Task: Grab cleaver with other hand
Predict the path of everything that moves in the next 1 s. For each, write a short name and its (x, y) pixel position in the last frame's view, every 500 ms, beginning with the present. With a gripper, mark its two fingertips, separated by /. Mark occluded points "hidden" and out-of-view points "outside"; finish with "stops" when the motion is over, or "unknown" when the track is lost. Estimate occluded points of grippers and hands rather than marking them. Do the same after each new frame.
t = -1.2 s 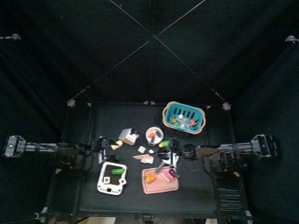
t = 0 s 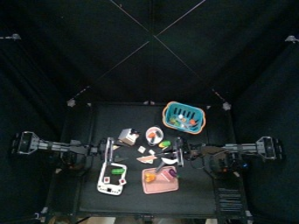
left gripper: (128, 147)/(128, 159) (136, 151)/(134, 163) (139, 154)/(139, 162)

